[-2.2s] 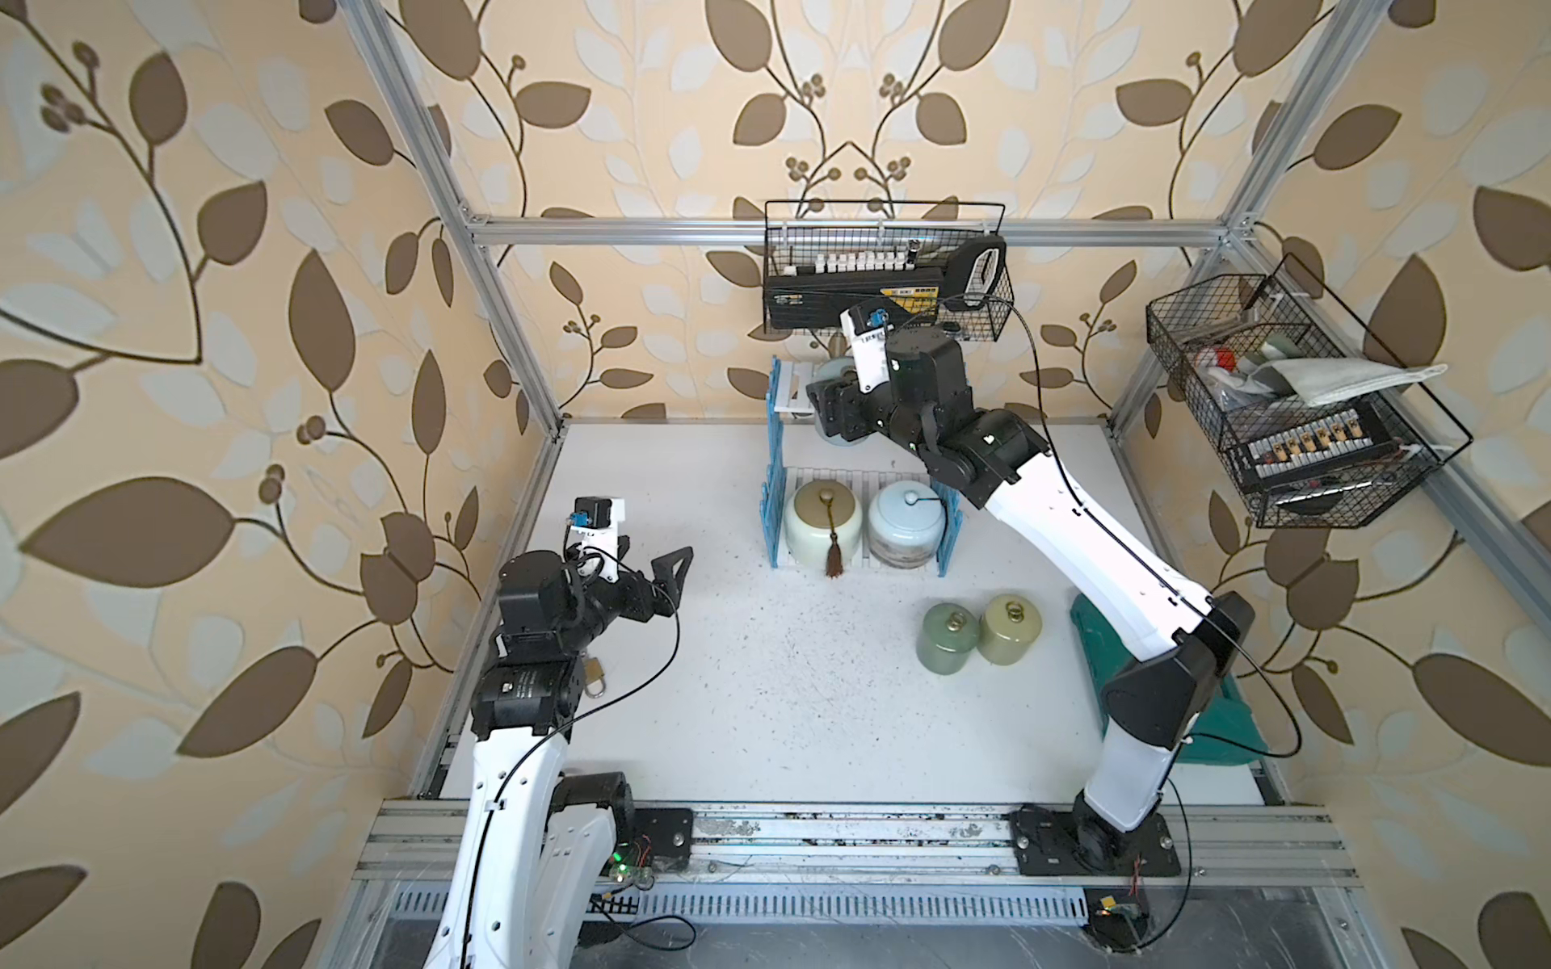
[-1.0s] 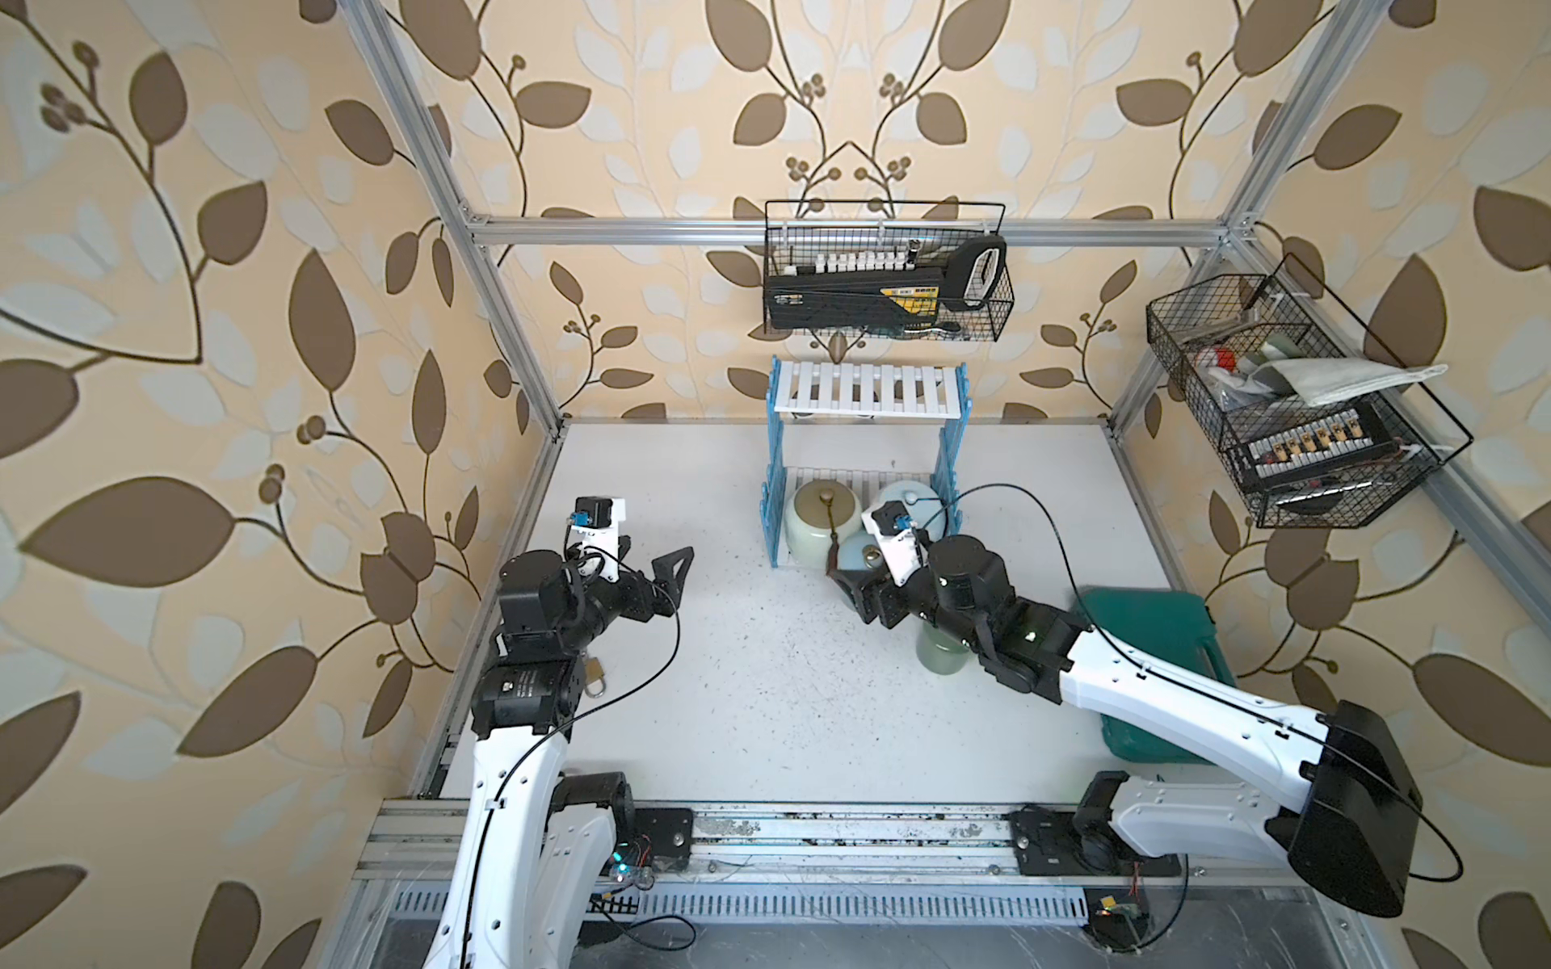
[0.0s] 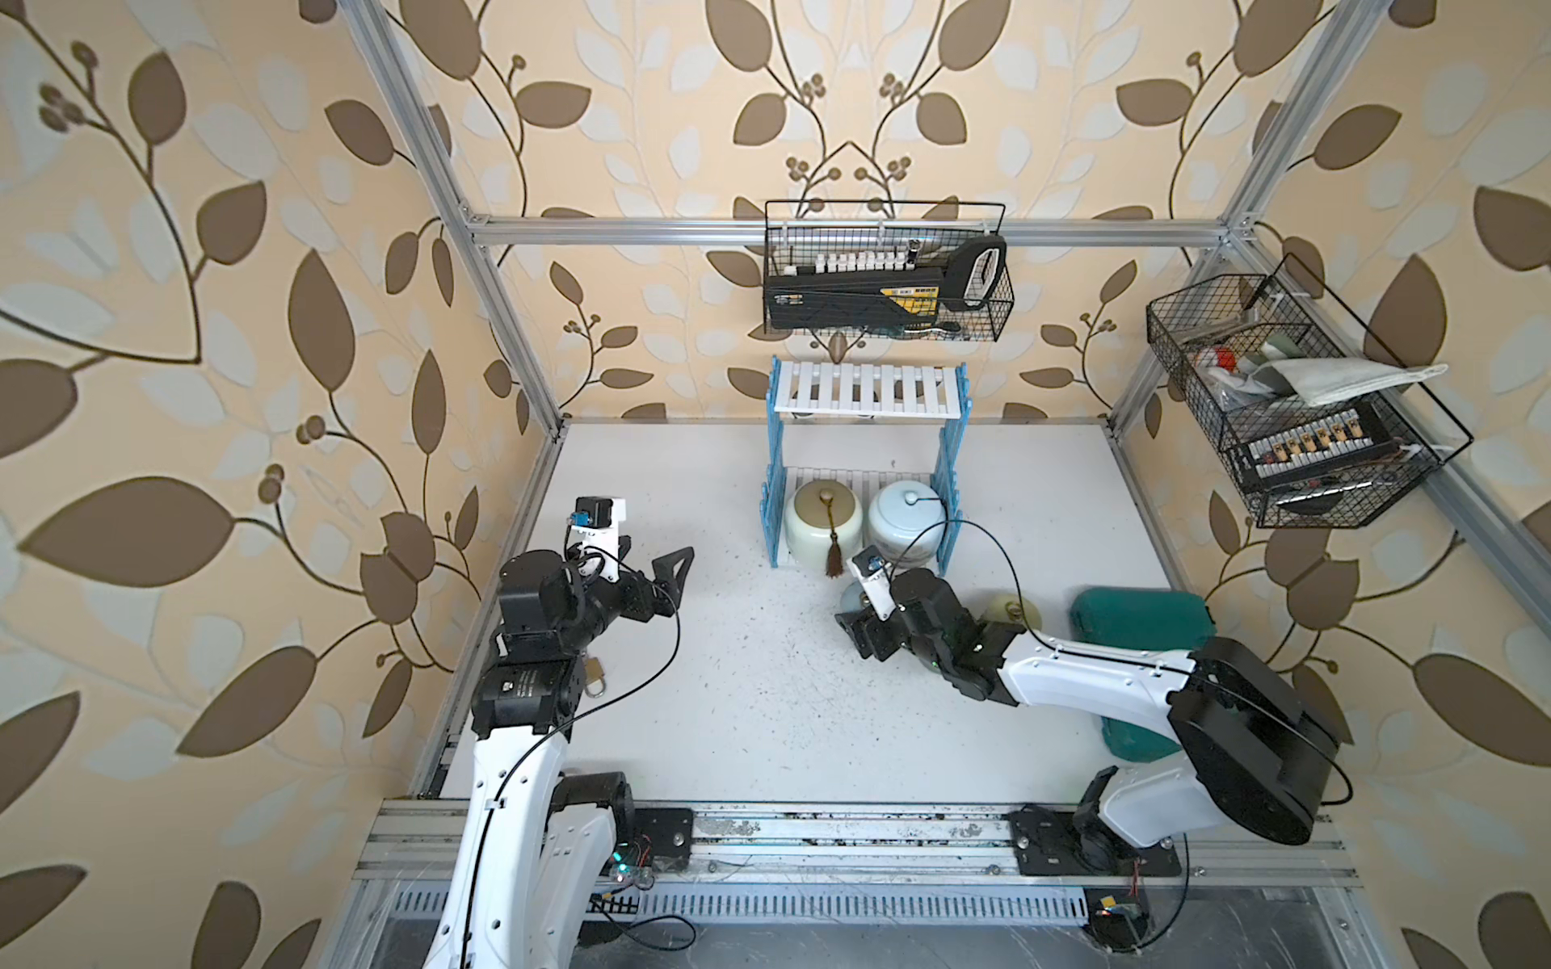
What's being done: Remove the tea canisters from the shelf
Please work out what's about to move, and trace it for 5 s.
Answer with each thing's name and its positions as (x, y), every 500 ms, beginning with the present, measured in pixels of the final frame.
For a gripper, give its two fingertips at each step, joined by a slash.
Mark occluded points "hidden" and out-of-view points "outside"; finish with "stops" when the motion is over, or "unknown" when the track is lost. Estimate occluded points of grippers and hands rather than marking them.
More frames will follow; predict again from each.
robot's right gripper: (840, 615)/(878, 586) (842, 617)/(880, 589) (843, 618)/(881, 590) (841, 615)/(886, 585) (847, 604)/(897, 573) (863, 556)/(921, 534) (888, 512)/(945, 505) (898, 496)/(940, 495) (897, 487)/(933, 486) (898, 490)/(925, 490) (902, 486)/(913, 486)

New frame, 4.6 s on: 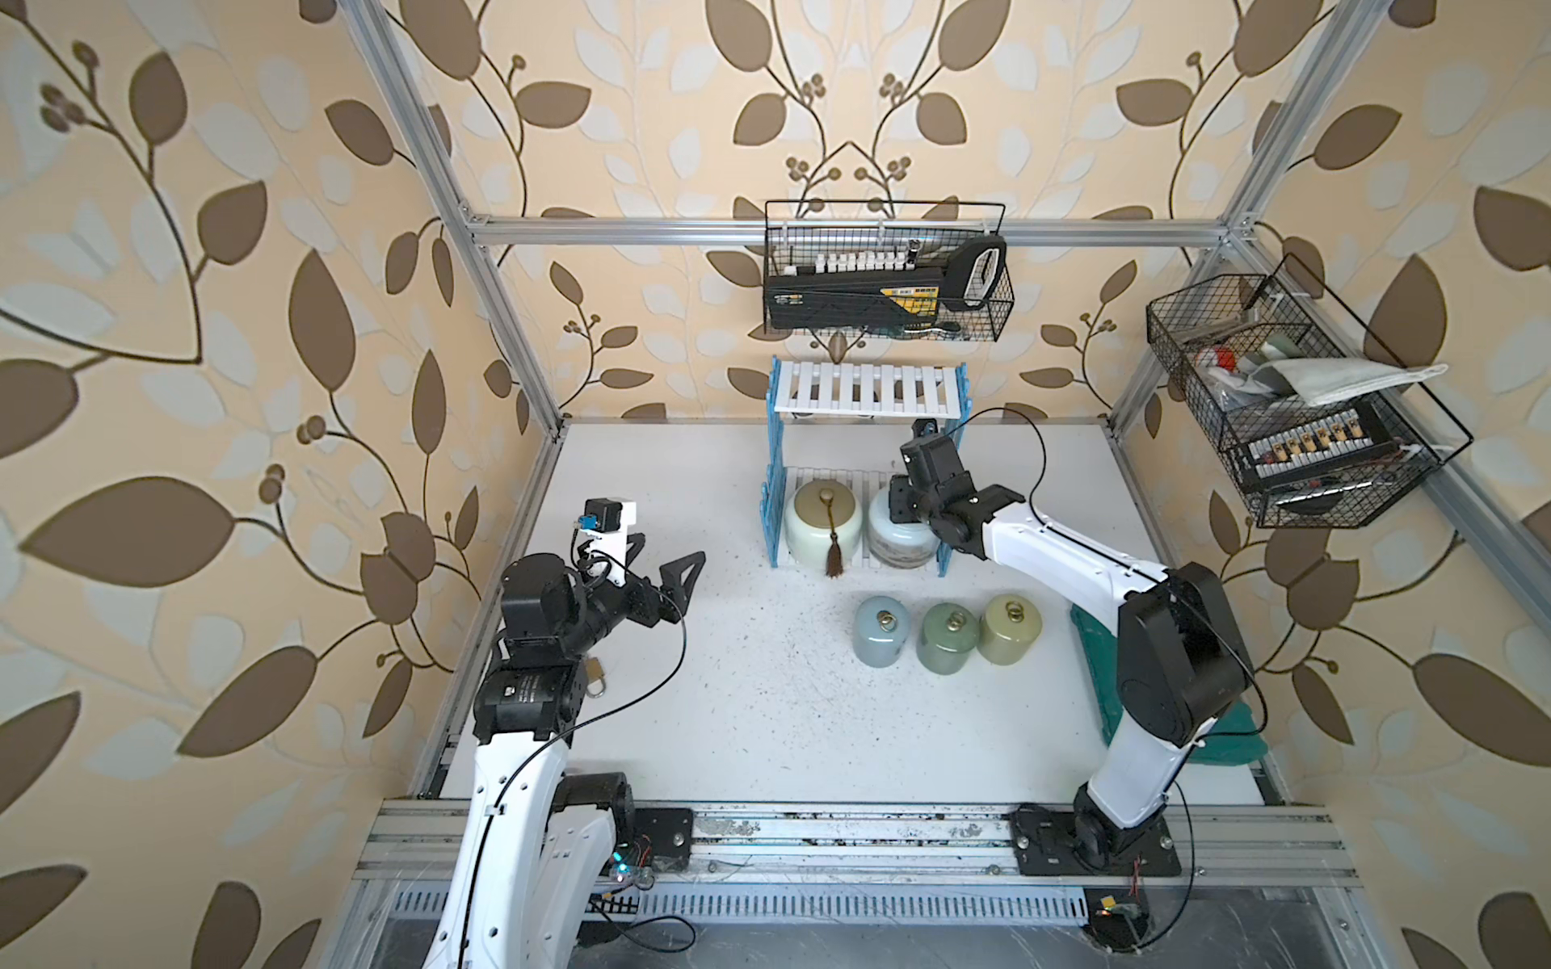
large pale blue canister: (904, 523) (904, 523) (904, 523) (906, 527) (904, 530) (896, 521) (871, 523) (840, 554) (812, 589) (790, 619) (788, 623)
robot's right gripper: (897, 489)/(923, 489) (902, 486)/(912, 486) (902, 486)/(912, 486) (902, 489)/(912, 489) (901, 493)/(911, 492) (892, 475)/(903, 473) (864, 475)/(875, 471) (803, 507)/(813, 501) (777, 550)/(786, 543) (769, 586)/(777, 578) (770, 595)/(778, 588)

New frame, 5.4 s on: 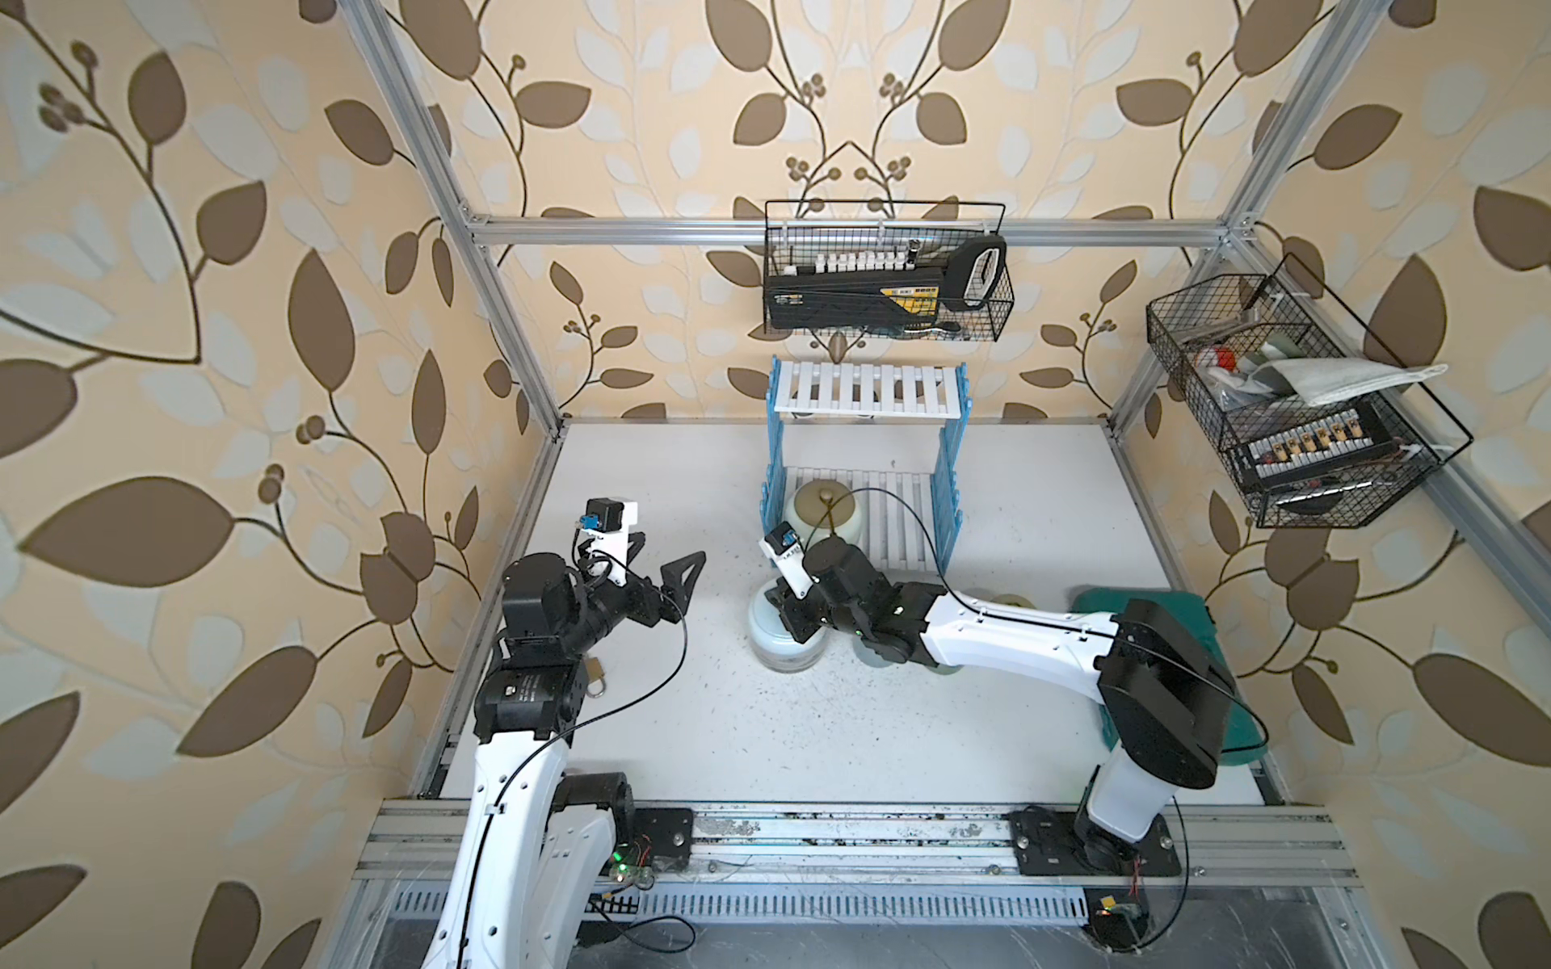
robot's left gripper: (644, 537)/(702, 555) (646, 539)/(702, 556) (653, 523)/(709, 541) (681, 482)/(733, 510) (713, 456)/(760, 491) (758, 468)/(801, 503) (782, 473)/(824, 506) (808, 485)/(839, 512) (819, 494)/(838, 513) (824, 490)/(837, 503) (830, 493)/(837, 500)
robot's right gripper: (768, 593)/(779, 583) (765, 578)/(800, 551) (821, 555)/(872, 521) (924, 541)/(990, 512) (1000, 564)/(1074, 544) (1006, 585)/(1078, 565) (1016, 587)/(1090, 569) (1020, 585)/(1096, 569) stops

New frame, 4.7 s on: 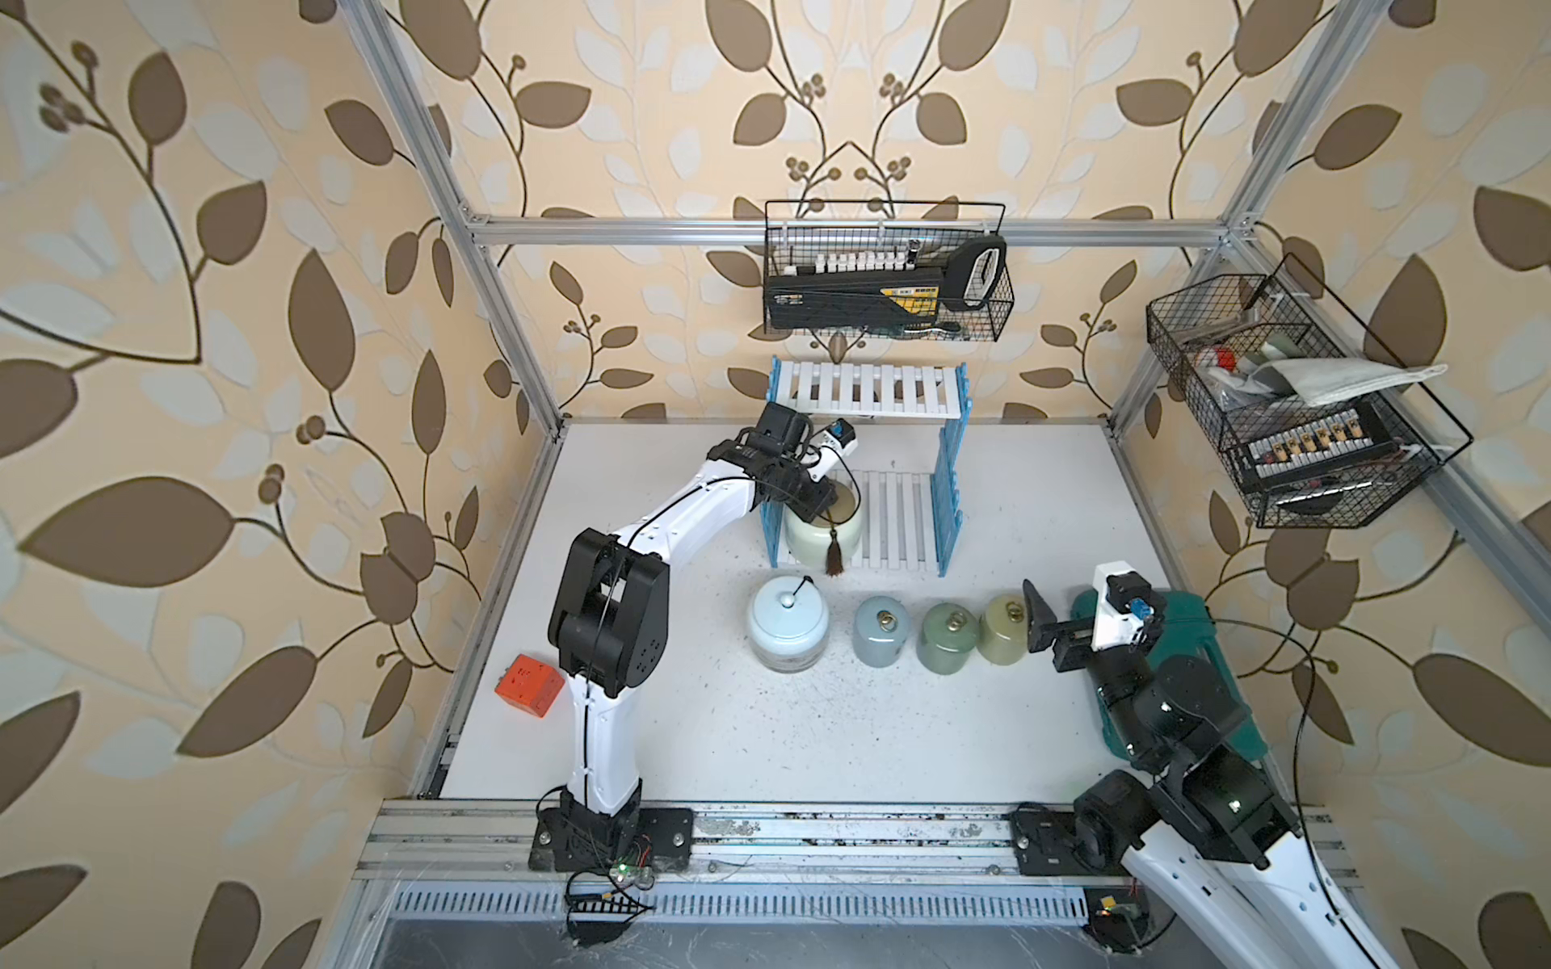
cream canister with tassel: (824, 523) (830, 519) (835, 516) (835, 505) (810, 502) (757, 536) (710, 583) (687, 611) (683, 624) stops
robot's left gripper: (828, 493)/(835, 500) (835, 500)/(842, 507) (847, 486)/(854, 493) (845, 463)/(853, 471) (816, 463)/(825, 473) (743, 491)/(752, 501) (700, 549)/(710, 557) (678, 579)/(688, 586) (680, 599)/(689, 606) (680, 600)/(690, 607) (670, 575)/(703, 597)

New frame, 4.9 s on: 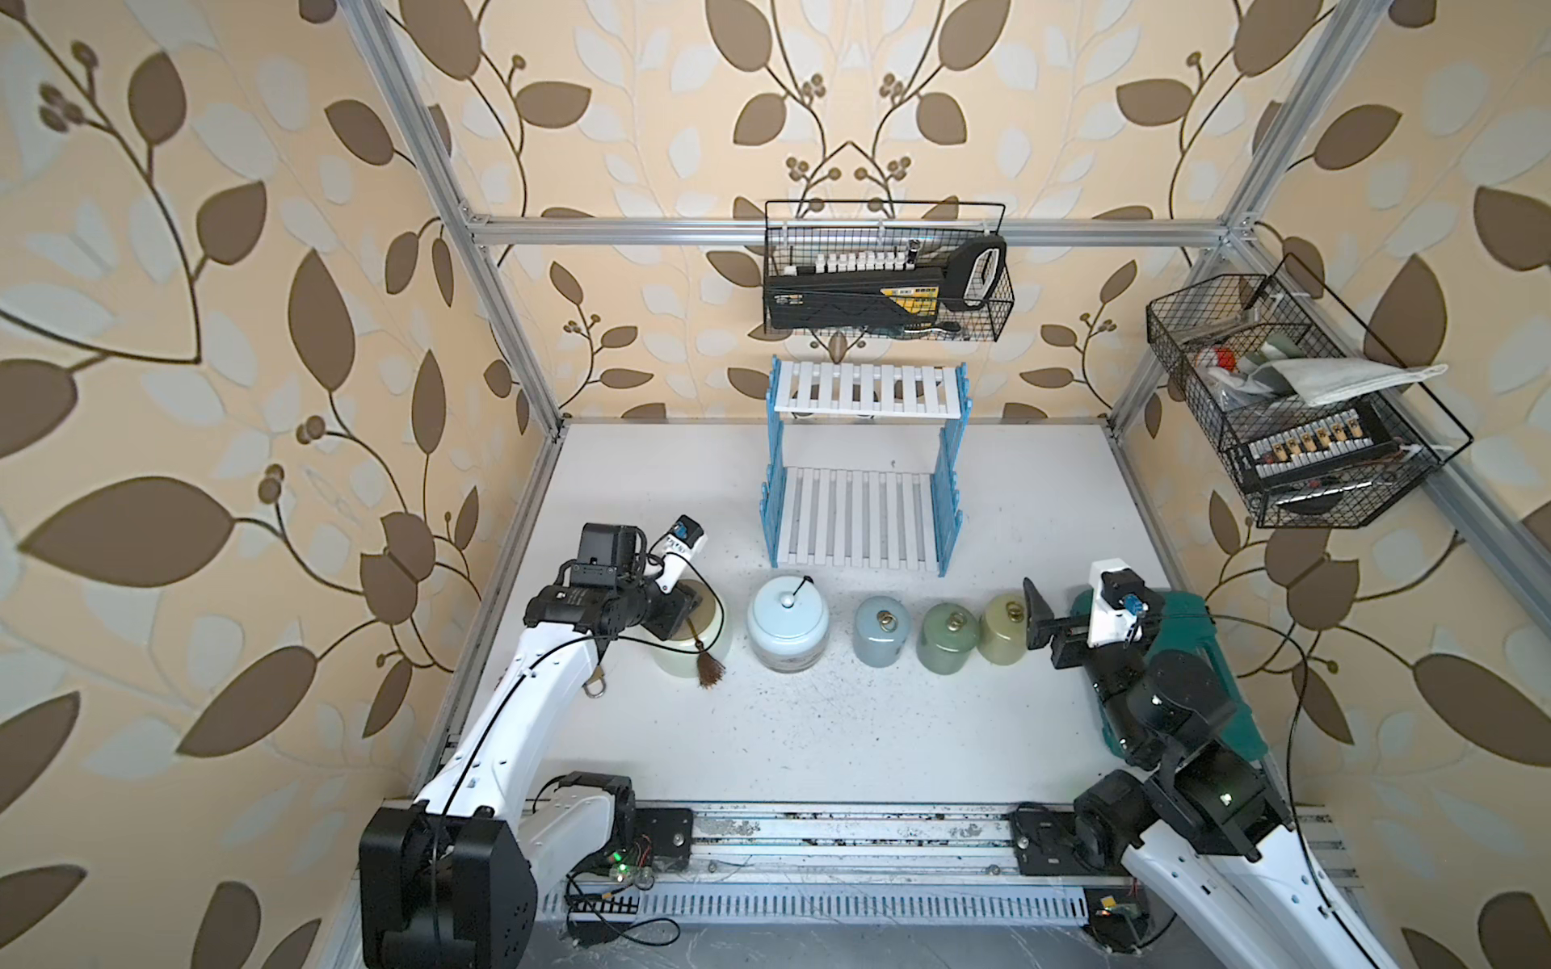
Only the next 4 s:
robot's left gripper: (675, 584)/(699, 601) (650, 540)/(706, 564) (630, 527)/(689, 529) (613, 526)/(671, 519) (605, 544)/(662, 535) stops
robot's right gripper: (1027, 581)/(1105, 569) (1016, 578)/(1092, 565) (1014, 548)/(1090, 543) (1015, 560)/(1082, 562) (1014, 546)/(1079, 551) stops

